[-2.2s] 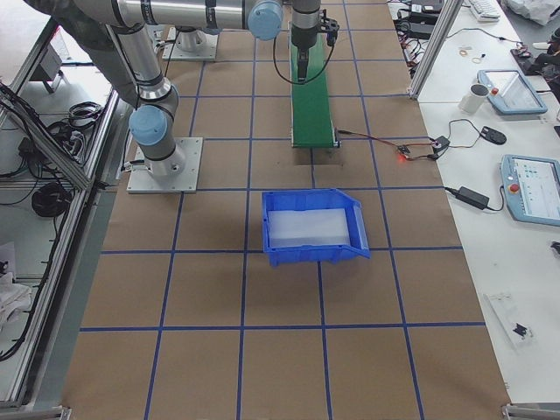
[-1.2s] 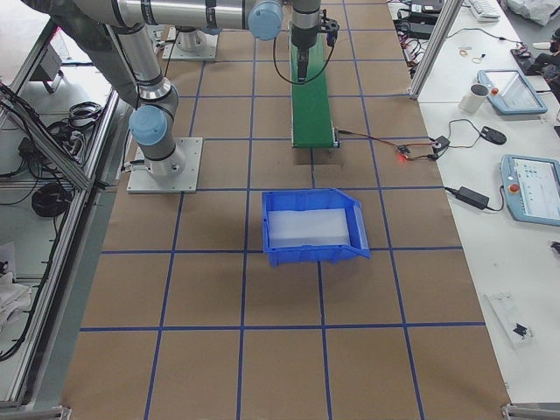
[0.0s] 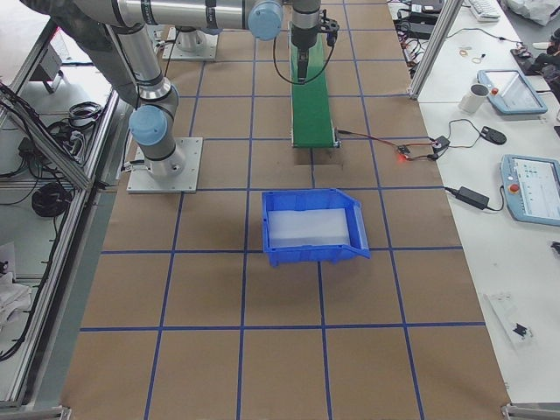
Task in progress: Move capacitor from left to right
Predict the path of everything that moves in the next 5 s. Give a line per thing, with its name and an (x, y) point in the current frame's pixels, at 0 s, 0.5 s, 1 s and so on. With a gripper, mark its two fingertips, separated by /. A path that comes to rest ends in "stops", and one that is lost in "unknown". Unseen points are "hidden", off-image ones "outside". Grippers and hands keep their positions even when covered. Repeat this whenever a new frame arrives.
robot's left gripper: outside outside outside outside outside outside outside outside outside (306, 1)/(307, 7) (308, 11)/(309, 17)

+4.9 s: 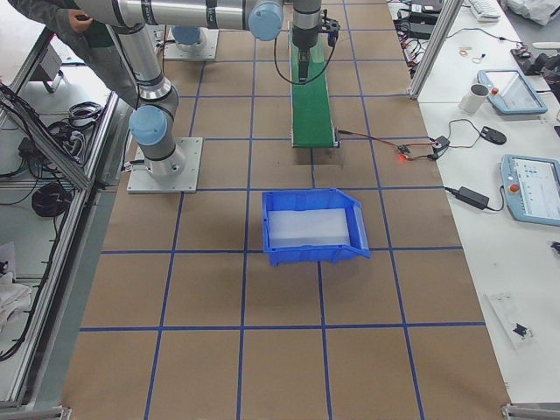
robot's left gripper: (307, 9)/(309, 15) (308, 11)/(311, 20) (315, 2)/(319, 13) outside/(321, 4) outside outside outside outside outside outside outside
robot's right gripper: (303, 68)/(302, 85) (303, 68)/(302, 85) (303, 68)/(302, 85) (302, 69)/(301, 86) (303, 69)/(302, 87) (303, 70)/(302, 87) (304, 72)/(303, 90) (300, 76)/(299, 93) (298, 91)/(297, 108) (304, 99)/(305, 116) (303, 96)/(303, 114)

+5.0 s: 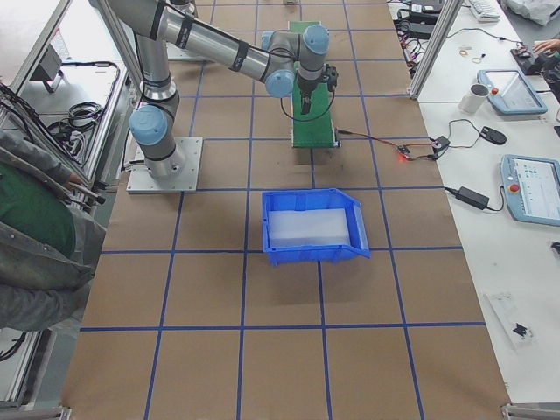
small dark capacitor: hidden hidden hidden hidden hidden hidden hidden hidden (307, 122) (313, 129) (318, 136)
robot's right gripper: (303, 96)/(303, 114) (303, 100)/(303, 119) (302, 104)/(301, 123) (302, 103)/(300, 122) (302, 104)/(299, 124) (304, 104)/(302, 123) (304, 105)/(301, 124) (303, 109)/(300, 128) (301, 118)/(300, 127) (304, 112)/(303, 119) (314, 121)/(313, 128)

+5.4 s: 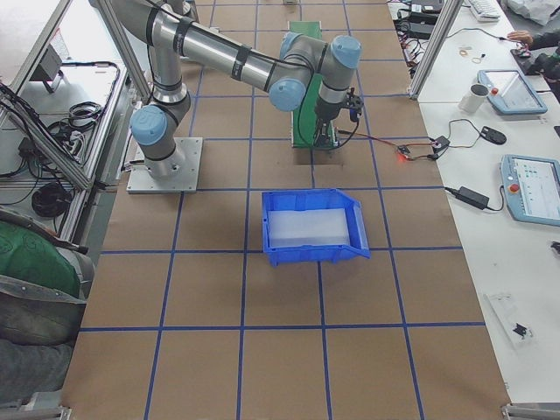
small dark capacitor: (322, 141) (319, 174) (316, 207) (315, 226) (317, 233) (320, 231) (323, 229) stops
robot's right gripper: (316, 139)/(315, 147) (309, 172)/(309, 181) (306, 206)/(307, 216) (308, 221)/(309, 230) (310, 227)/(311, 236) (321, 219)/(323, 236) (315, 202)/(317, 227) (308, 188)/(310, 214) (307, 151)/(307, 176) (314, 107)/(312, 128) (311, 73)/(307, 90)

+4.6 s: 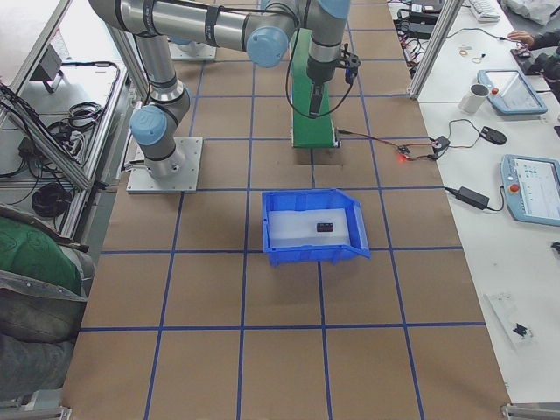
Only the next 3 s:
robot's right gripper: (314, 99)/(312, 118) (310, 70)/(306, 87) (304, 62)/(300, 78) stops

